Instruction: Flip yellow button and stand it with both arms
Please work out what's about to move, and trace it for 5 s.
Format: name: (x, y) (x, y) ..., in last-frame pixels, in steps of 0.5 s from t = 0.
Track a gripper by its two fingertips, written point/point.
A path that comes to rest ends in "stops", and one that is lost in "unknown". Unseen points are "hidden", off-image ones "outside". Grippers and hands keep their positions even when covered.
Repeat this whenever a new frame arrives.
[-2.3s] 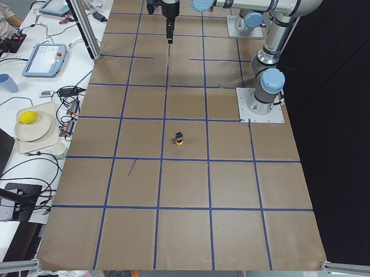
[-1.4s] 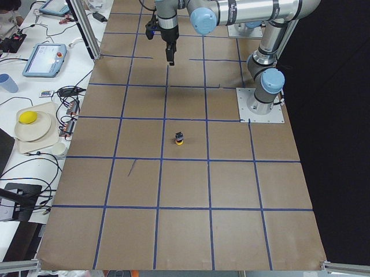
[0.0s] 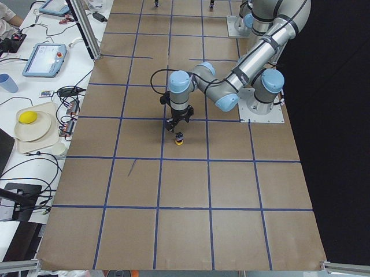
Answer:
yellow button with black body: (179, 138) (179, 138) (179, 138) (179, 138) (180, 136) (181, 134) (183, 125) hidden hidden hidden hidden
robot's left gripper: (173, 132)/(187, 123) (173, 136)/(188, 128) (172, 138)/(187, 131) (171, 141)/(185, 135) (172, 140)/(184, 135) (176, 138)/(182, 135) (181, 114)/(187, 109) (180, 65)/(183, 58) (182, 19)/(183, 11) outside outside

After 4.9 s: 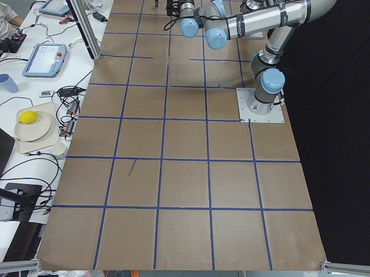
robot's left gripper: outside outside outside outside outside (183, 3)/outside (183, 17)/outside (178, 35)/(177, 17) (174, 48)/(174, 34) stops

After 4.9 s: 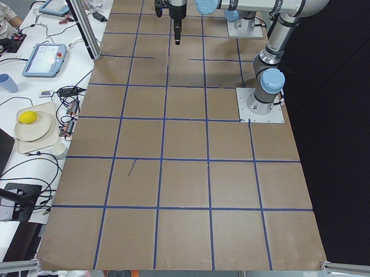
robot's right gripper: outside outside (186, 0)/outside (186, 1)/outside (187, 0)/outside outside outside outside outside outside outside

